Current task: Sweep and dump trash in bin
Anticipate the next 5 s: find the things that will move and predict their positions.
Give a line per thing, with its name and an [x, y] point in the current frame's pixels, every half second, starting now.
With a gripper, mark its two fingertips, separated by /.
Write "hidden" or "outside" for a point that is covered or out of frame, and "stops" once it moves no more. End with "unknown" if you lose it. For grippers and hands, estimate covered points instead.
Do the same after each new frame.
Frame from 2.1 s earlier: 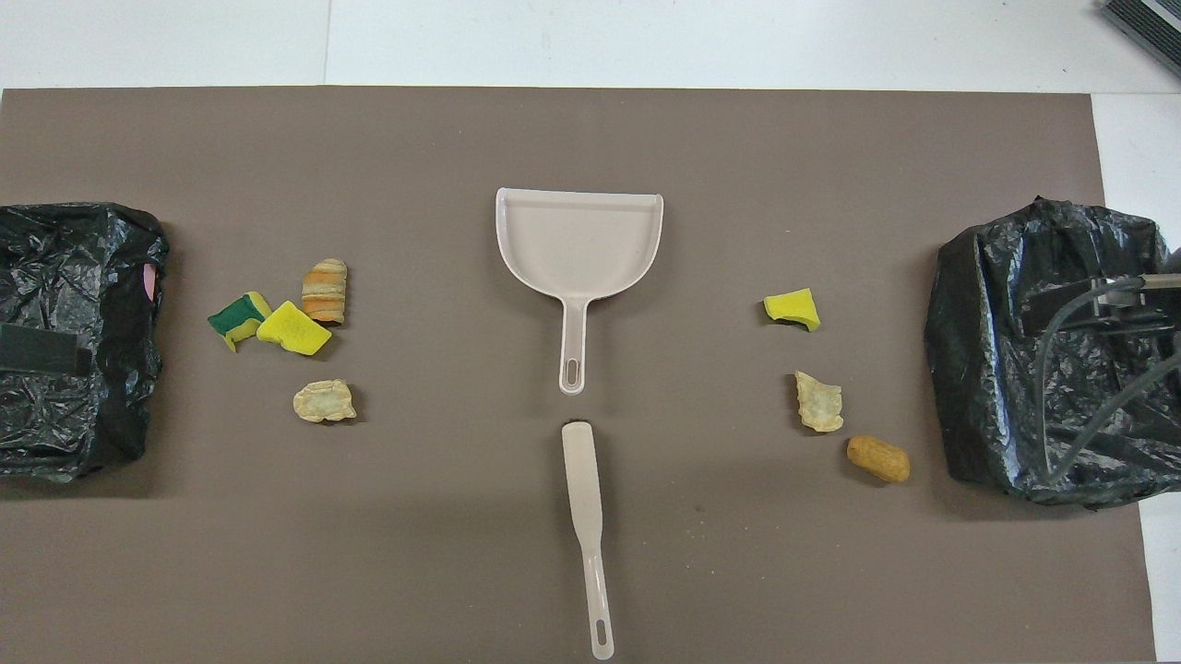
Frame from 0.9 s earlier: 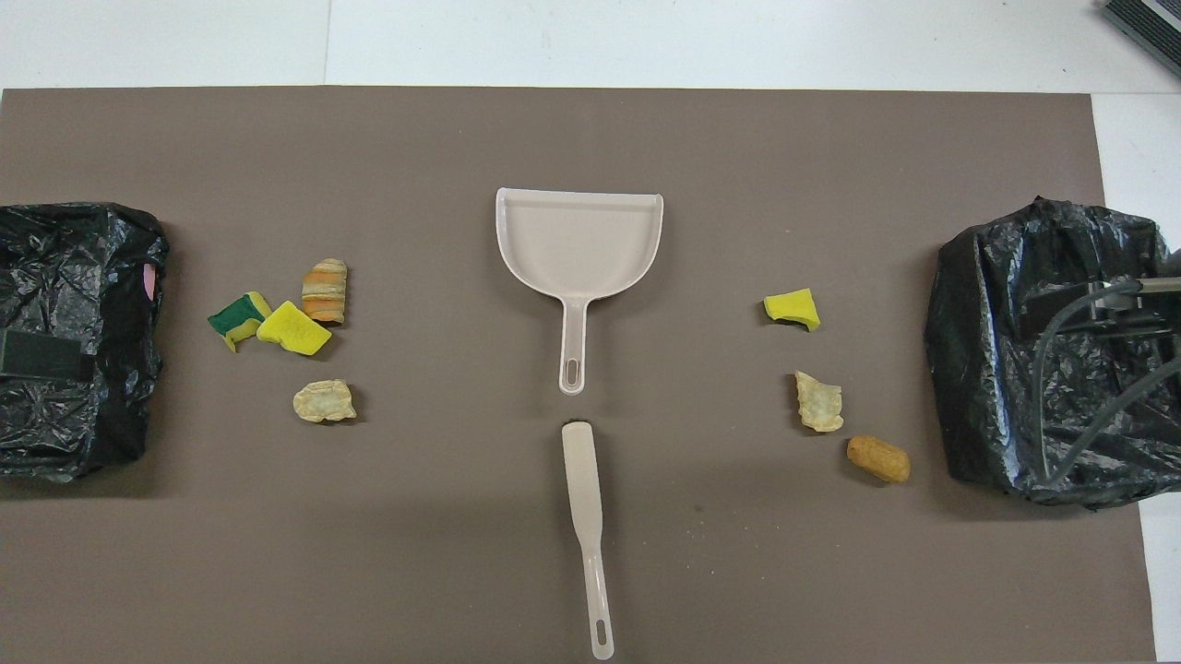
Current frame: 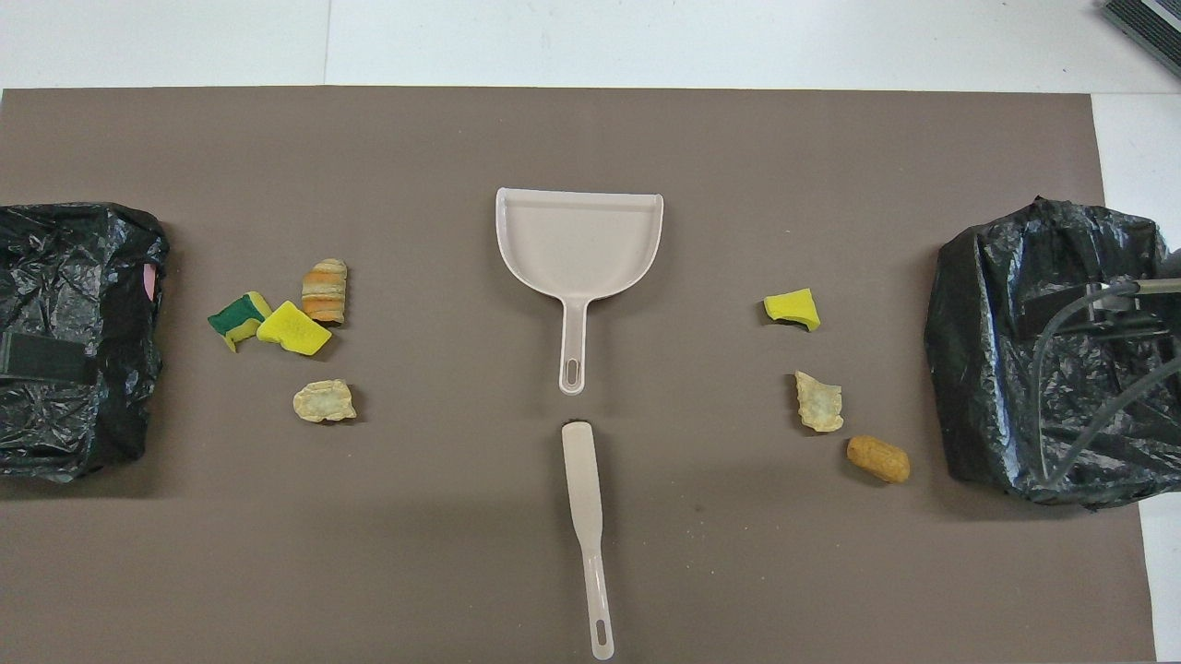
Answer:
beige hand brush: [587, 535] [587, 535] [587, 535] [587, 535] [587, 535] [587, 535] [587, 535] [587, 535] [587, 535] [581, 536] [555, 531]
robot's left gripper: [81, 370]/outside [103, 373]/outside [160, 375]/[51, 376] [233, 396]/[128, 393] [405, 428]/[309, 429] [545, 495]/[460, 493] [609, 532]/[536, 528] [614, 571]/[543, 566] [617, 581]/[548, 576] [591, 581]/[542, 579] [571, 576]/[551, 576]
robot's right gripper: [1132, 329]/[1027, 328] [1127, 329]/[1022, 329] [1122, 331]/[1018, 331] [1054, 330]/[958, 335] [933, 300]/[850, 313] [842, 275]/[766, 288] [776, 274]/[702, 281] stops

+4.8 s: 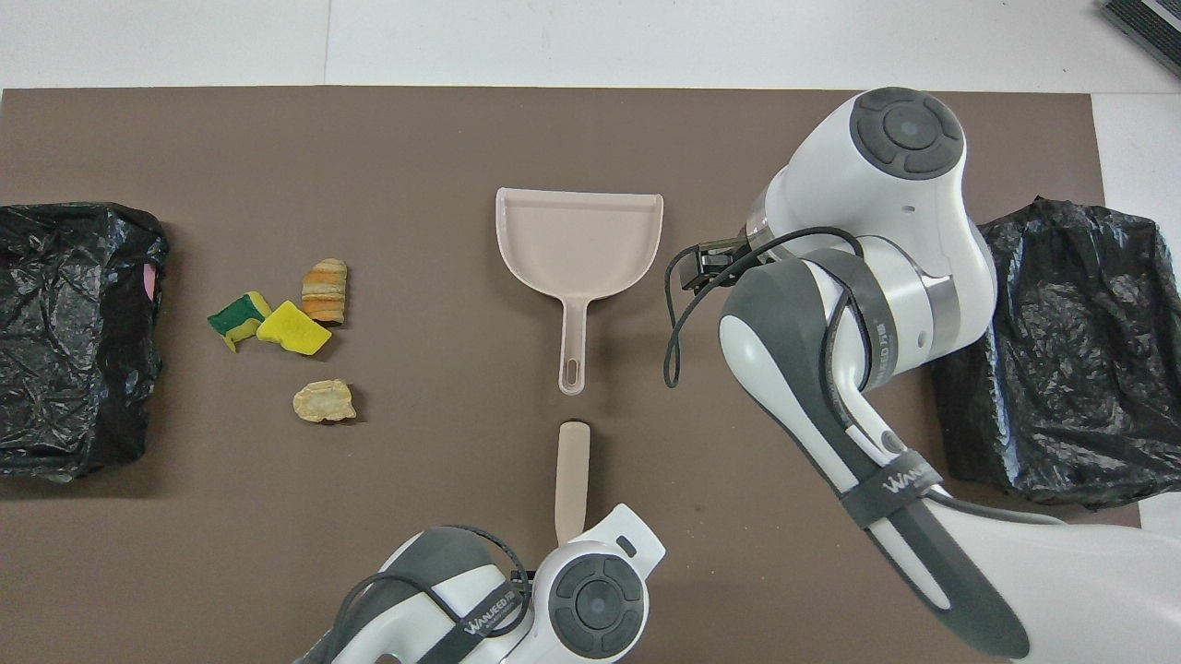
beige dustpan: [579, 277] [579, 277] [579, 277] [579, 277] [579, 277] [579, 277] [573, 274] [591, 260] [602, 284] [641, 319] [639, 335]
beige hand brush: [570, 537] [526, 520] [381, 468] [188, 397] [183, 388] [200, 387] [279, 403] [245, 363] [215, 355] [244, 369] [314, 383]
green and yellow sponge piece: [240, 319] [240, 319] [240, 319] [240, 319] [240, 319] [242, 316] [306, 326] [288, 305] [297, 281] [301, 277] [339, 280]
yellow sponge piece: [293, 328] [293, 328] [293, 328] [293, 328] [293, 328] [288, 325] [349, 329] [346, 323] [341, 321] [341, 321] [374, 331]
striped croissant piece: [325, 290] [325, 290] [325, 290] [325, 290] [325, 290] [325, 290] [345, 287] [356, 283] [358, 282] [358, 282] [385, 281]
pale oval food piece: [325, 400] [325, 400] [325, 400] [325, 400] [325, 400] [325, 400] [346, 402] [351, 402] [351, 402] [351, 402] [363, 408]
robot's left gripper: [574, 580]/[554, 579] [537, 562]/[516, 562] [381, 513]/[358, 514] [203, 441]/[180, 448] [182, 429]/[160, 431] [202, 426]/[180, 429] [292, 442]/[271, 446] [267, 402]/[246, 409] [220, 396]/[198, 402] [248, 406]/[228, 411] [326, 423]/[306, 427]
robot's right gripper: [773, 279]/[699, 286] [770, 279]/[697, 285] [687, 292]/[614, 292] [600, 323]/[531, 324] [607, 332]/[544, 334] [593, 336]/[556, 337] [583, 343]/[560, 344] [638, 332]/[614, 339] [698, 319]/[683, 339] [726, 316]/[724, 339] [726, 310]/[728, 334]

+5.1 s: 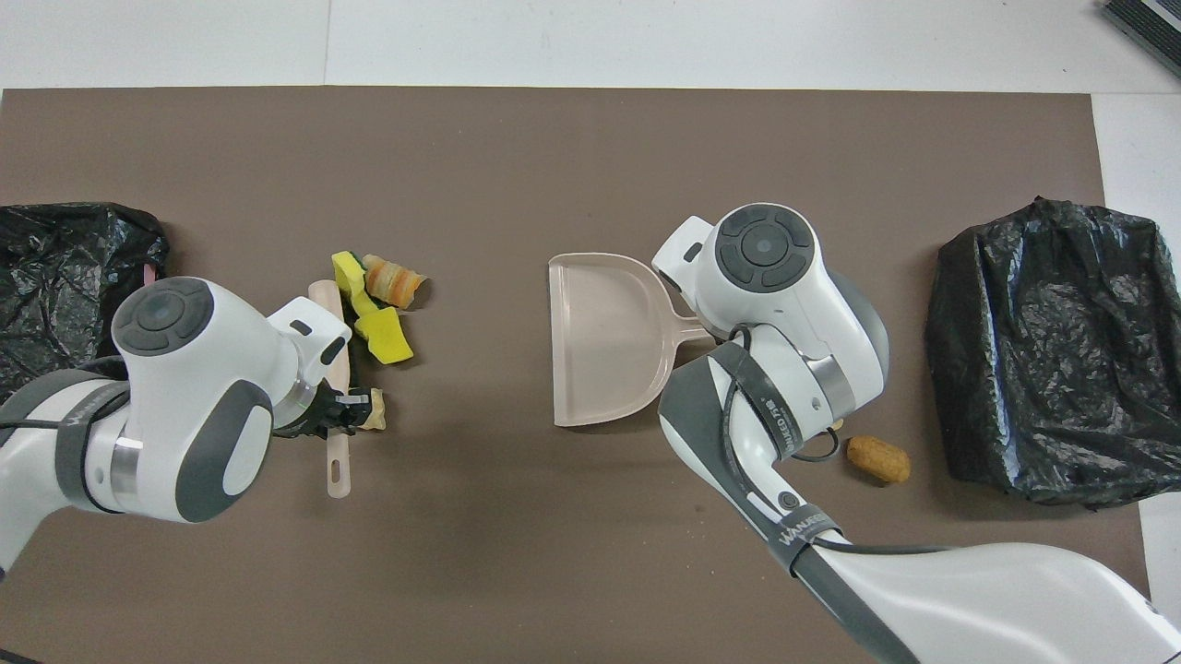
beige dustpan: [635, 338] [630, 349] [629, 354] [629, 354] [629, 354] [629, 355] [629, 357] stops
beige hand brush: [332, 386] [436, 406] [446, 400] [363, 343] [370, 309] [393, 310] [446, 345] [500, 399] [443, 412] [376, 397] [352, 445]
green and yellow sponge piece: [351, 280] [429, 285] [452, 295] [446, 295] [445, 295] [453, 294] [490, 298] [538, 323] [545, 333] stops
yellow sponge piece: [384, 334] [466, 358] [486, 363] [487, 363] [487, 363] [487, 363] [487, 363] hidden [502, 408] stops
striped croissant piece: [393, 280] [451, 264] [460, 262] [460, 262] [460, 262] [462, 261] [477, 265] [513, 295] [520, 302] stops
robot's left gripper: [346, 424]/[326, 428] [456, 442]/[436, 447] [487, 443]/[467, 450] [359, 383]/[338, 390] [391, 346]/[372, 352] [410, 344]/[391, 350] [469, 390]/[450, 393] [522, 445]/[502, 448] [467, 463]/[444, 465] [371, 421]/[349, 425] [356, 488]/[334, 490]
robot's right gripper: [720, 314]/[722, 337] [717, 324]/[720, 347] [716, 328]/[719, 350] [716, 328]/[719, 351] [716, 328]/[719, 351] [716, 328]/[719, 351] [715, 335]/[718, 358] [714, 344]/[715, 368] stops

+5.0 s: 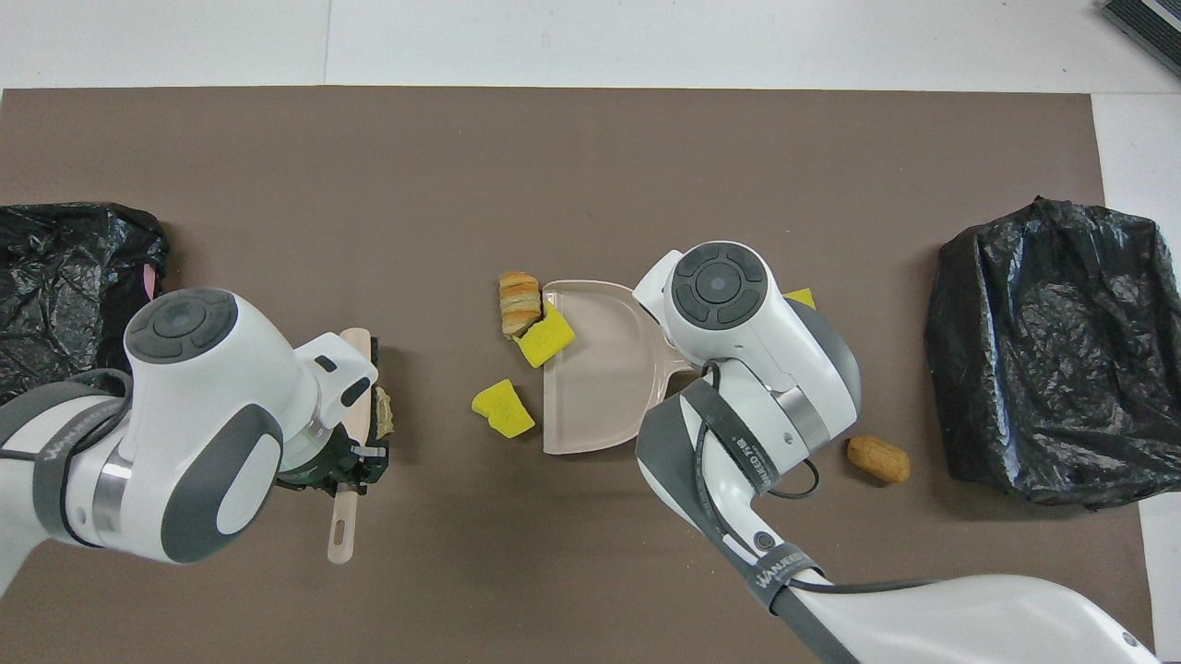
beige hand brush: [352, 443] [342, 483] [409, 443] [453, 431] [350, 442] [446, 465] [526, 463] [470, 402] [469, 398] [510, 395] [566, 435]
green and yellow sponge piece: [544, 334] [544, 334] [546, 334] [546, 334] [546, 334] [548, 334] [598, 315] stops
yellow sponge piece: [502, 408] [502, 408] [502, 408] [502, 408] [502, 408] [532, 404] [603, 408] [603, 408] [603, 406] [603, 406] [627, 394]
striped croissant piece: [520, 303] [520, 303] [520, 303] [520, 303] [520, 303] [520, 303] [520, 303] [520, 303] [520, 303] [524, 299] [546, 308]
pale oval food piece: [373, 413] [364, 415] [414, 379] [411, 380] [411, 380] [483, 369] [527, 372] [521, 369] [520, 369] [543, 371] [592, 366]
robot's left gripper: [358, 481]/[336, 484] [356, 521]/[334, 527] [431, 479]/[413, 487] [497, 472]/[477, 479] [363, 473]/[342, 481] [455, 499]/[434, 503] [555, 503]/[535, 509] [497, 437]/[479, 445] [491, 432]/[473, 440] [525, 434]/[507, 438] [592, 475]/[573, 477]

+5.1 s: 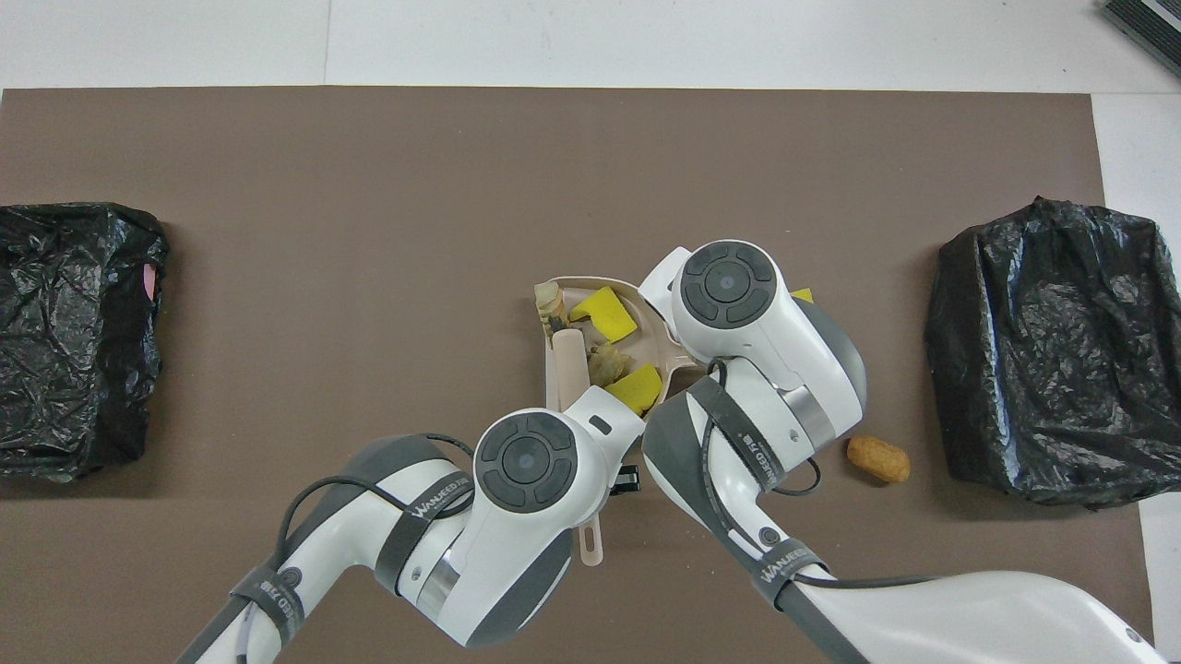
beige dustpan: [629, 361] [629, 361] [629, 361] [629, 361] [629, 361] [629, 361] [629, 361] [629, 361] [629, 361] [633, 359] [687, 333]
beige hand brush: [579, 444] [479, 397] [460, 357] [503, 404] [523, 429] [466, 433] [454, 531] [505, 548] [508, 550] [514, 553] [519, 556]
green and yellow sponge piece: [603, 314] [602, 314] [602, 314] [602, 314] [611, 312] [611, 312] [611, 312] [611, 312] [612, 312] [615, 310] [669, 281]
yellow sponge piece: [633, 391] [631, 393] [631, 393] [631, 393] [631, 395] [631, 395] [631, 395] [631, 395] [631, 395] [634, 393] [692, 370]
striped croissant piece: [552, 310] [517, 326] [517, 326] [549, 343] [571, 347] [568, 349] [568, 349] [568, 349] [568, 349] [571, 347] [623, 321]
pale oval food piece: [603, 365] [594, 369] [594, 369] [596, 369] [605, 365] [605, 365] [605, 365] [605, 365] [605, 365] [608, 363] [664, 338]
robot's left gripper: [592, 486]/[573, 488] [496, 441]/[475, 445] [476, 395]/[457, 399] [509, 442]/[489, 443] [545, 477]/[525, 478] [460, 473]/[437, 475] [453, 593]/[430, 593] [519, 603]/[499, 604] [519, 601]/[499, 603] [523, 595]/[500, 598] [543, 586]/[475, 595]
robot's right gripper: [717, 341]/[719, 365] [717, 341]/[719, 365] [717, 341]/[719, 365] [717, 341]/[719, 365] [717, 341]/[719, 365] [717, 341]/[719, 365] [717, 341]/[719, 365] [717, 341]/[719, 365] [717, 341]/[719, 365] [721, 340]/[722, 363] [757, 319]/[757, 343]

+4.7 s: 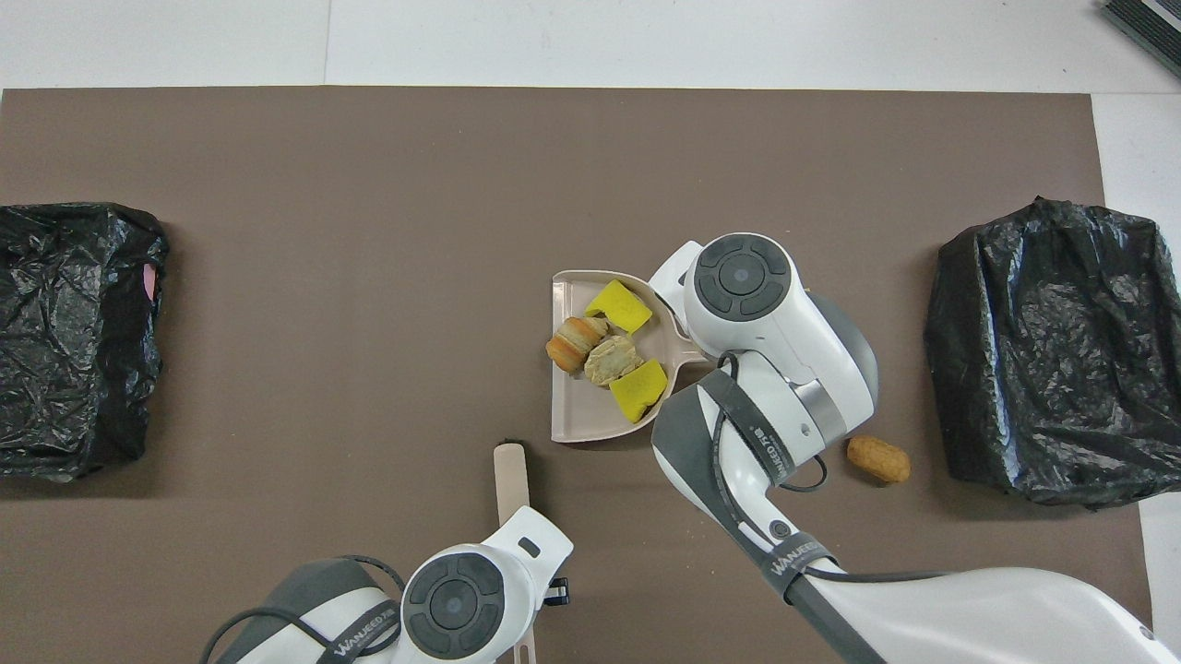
beige dustpan: [638, 354] [715, 320] [817, 298] [928, 303] [1028, 323] [1132, 341] [1162, 325] [1172, 265] [1165, 251] hidden hidden
green and yellow sponge piece: [620, 306] [697, 267] [795, 240] [899, 243] [999, 262] [1121, 278] [1170, 281] [1165, 274] [1139, 260] [1128, 255] [1129, 255]
yellow sponge piece: [638, 389] [722, 359] [828, 338] [939, 340] [1045, 358] [1139, 373] hidden hidden [1124, 308] [1099, 301] [1080, 295]
striped croissant piece: [576, 343] [650, 308] [747, 286] [852, 292] [953, 311] [1079, 328] [1117, 342] [1103, 344] stops
pale oval food piece: [613, 360] [693, 326] [795, 304] [902, 307] [1005, 327] [1128, 347] hidden hidden hidden hidden hidden
robot's left gripper: [528, 592]/[496, 596] [536, 568]/[466, 581] [440, 446]/[366, 466] [292, 405]/[206, 410] [155, 376]/[55, 376] [75, 370]/outside [70, 371]/outside stops
robot's right gripper: [725, 337]/[726, 360] [795, 307]/[796, 332] [930, 265]/[933, 292] [1053, 268]/[1059, 295] [1153, 283]/[1161, 310] outside outside outside outside outside outside

